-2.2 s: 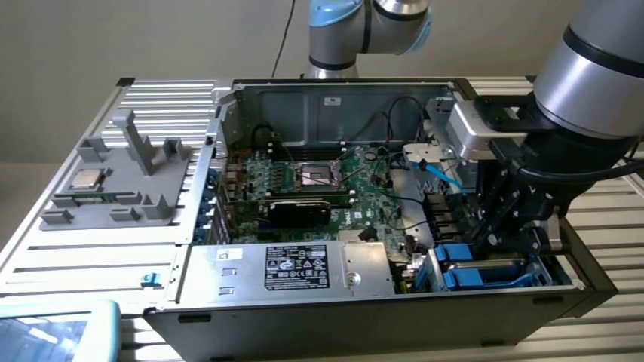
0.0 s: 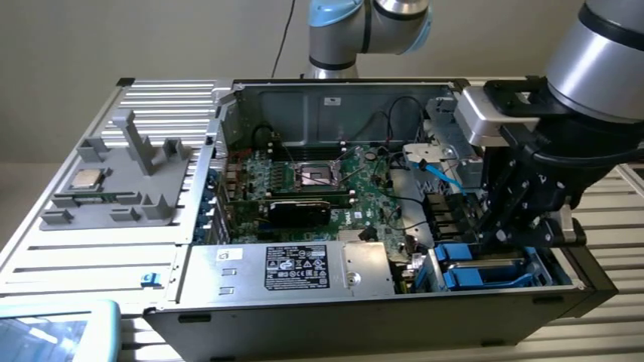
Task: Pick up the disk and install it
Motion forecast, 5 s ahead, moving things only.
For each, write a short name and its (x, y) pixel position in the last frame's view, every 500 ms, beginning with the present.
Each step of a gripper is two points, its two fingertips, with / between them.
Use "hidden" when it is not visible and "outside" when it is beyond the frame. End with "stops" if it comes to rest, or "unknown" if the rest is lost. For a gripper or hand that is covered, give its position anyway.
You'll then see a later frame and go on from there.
gripper: (488, 228)/(494, 239) (501, 219)/(507, 230) (501, 211)/(507, 222) (501, 209)/(507, 220) (501, 209)/(507, 220) (501, 209)/(507, 220) (503, 214)/(504, 214) (503, 217)/(503, 217) (498, 224)/(498, 224) (495, 229)/(495, 230) (492, 235)/(492, 235)

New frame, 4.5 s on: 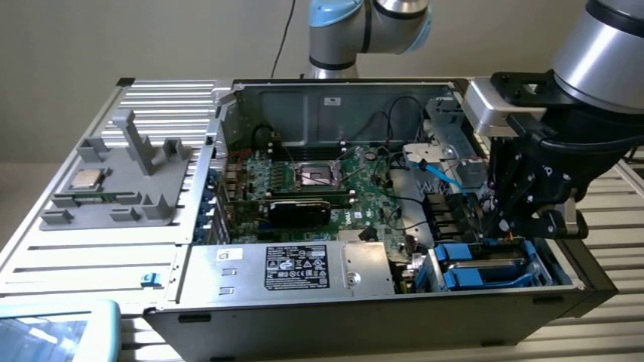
gripper: (495, 229)/(495, 230) (492, 235)/(492, 235) (490, 239)/(490, 239) (489, 240)/(489, 241) (498, 236)/(498, 237) (507, 236)/(507, 237) (506, 239)/(506, 240) (508, 236)/(508, 237) (513, 222)/(514, 223) (513, 215)/(513, 215) (512, 206)/(512, 206)

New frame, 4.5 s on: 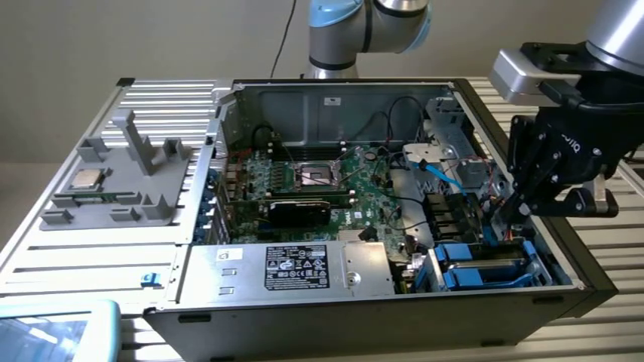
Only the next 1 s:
gripper: (513, 215)/(513, 215) (512, 206)/(512, 206) (507, 200)/(508, 200)

